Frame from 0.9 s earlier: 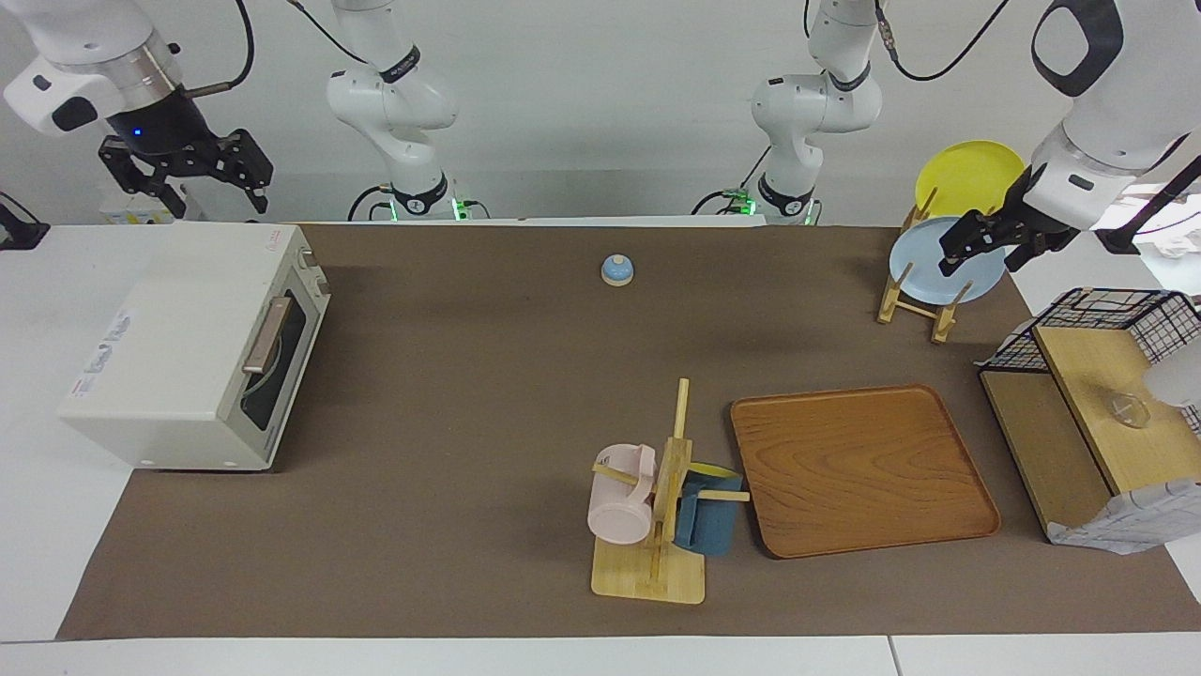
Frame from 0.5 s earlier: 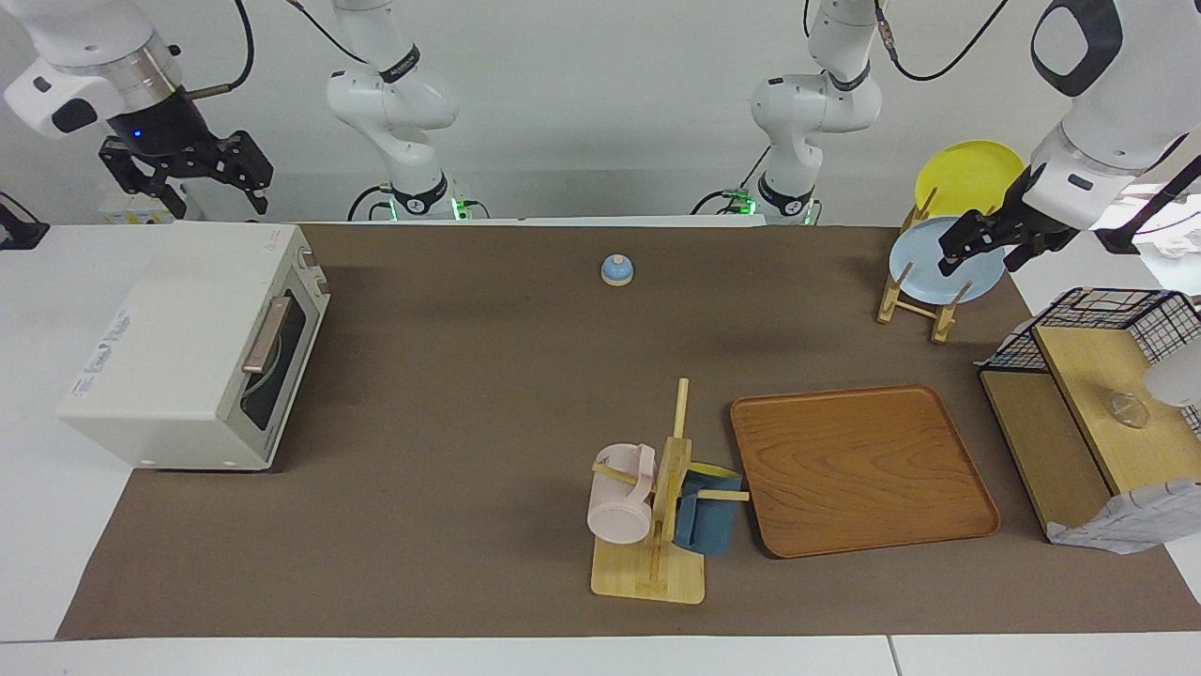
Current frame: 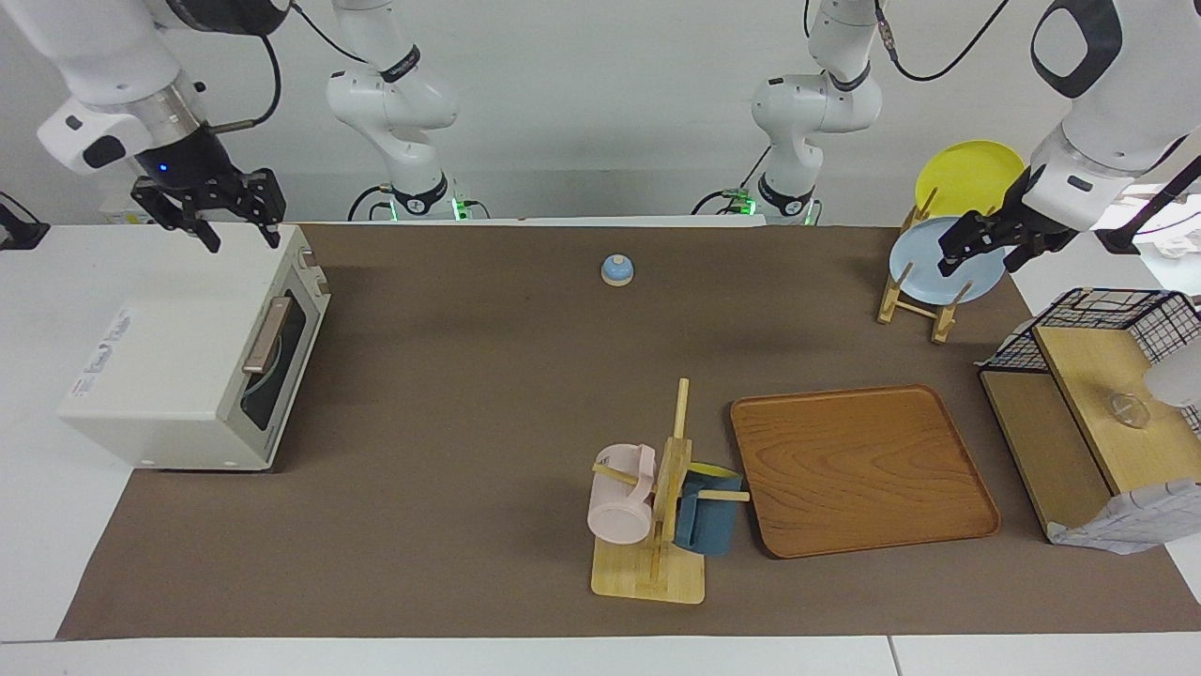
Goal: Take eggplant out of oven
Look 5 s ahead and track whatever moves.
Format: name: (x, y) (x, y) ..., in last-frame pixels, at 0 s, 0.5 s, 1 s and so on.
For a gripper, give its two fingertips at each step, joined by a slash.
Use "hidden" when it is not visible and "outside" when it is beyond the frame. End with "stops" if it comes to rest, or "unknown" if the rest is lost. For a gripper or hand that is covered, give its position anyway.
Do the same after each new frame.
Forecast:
oven door: (276, 357) (276, 357) (277, 357) (304, 366) (338, 387) stops
green plate: hidden hidden hidden (280, 362) (280, 362) (280, 362) (280, 362) (280, 366) (280, 370) (432, 349) (572, 358)
dark eggplant: hidden hidden hidden hidden hidden (304, 351) (304, 351) (302, 354) (300, 357) (434, 344) (567, 356)
robot's right gripper: (218, 255)/(273, 250) (266, 317)/(268, 317) (277, 334)/(278, 333) (339, 351)/(340, 351) (398, 405)/(398, 404) (408, 386)/(432, 385) (327, 343)/(361, 345) (324, 354)/(353, 354) (338, 354)/(339, 354) (448, 327)/(449, 327) (656, 345)/(657, 345)

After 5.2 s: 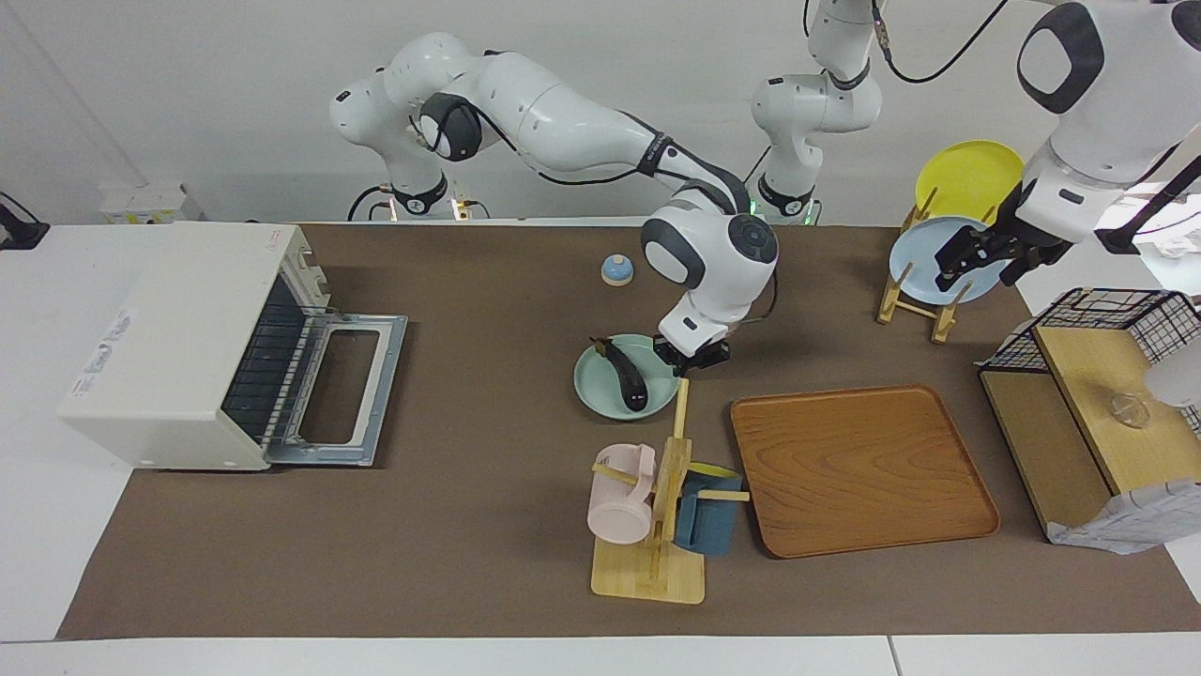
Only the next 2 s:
oven door: (340, 389) (340, 389) (340, 389) (339, 387) (308, 368)
dark eggplant: (625, 374) (623, 381) (626, 382) (637, 387) (803, 431)
robot's left gripper: (945, 286)/(1008, 279) (798, 357)/(854, 350) (620, 376)/(667, 369) (629, 395)/(649, 391) (816, 449)/(837, 445)
robot's right gripper: (677, 366)/(679, 367) (630, 349)/(665, 352) (425, 396)/(426, 396) (402, 392)/(403, 392) (355, 362)/(356, 362)

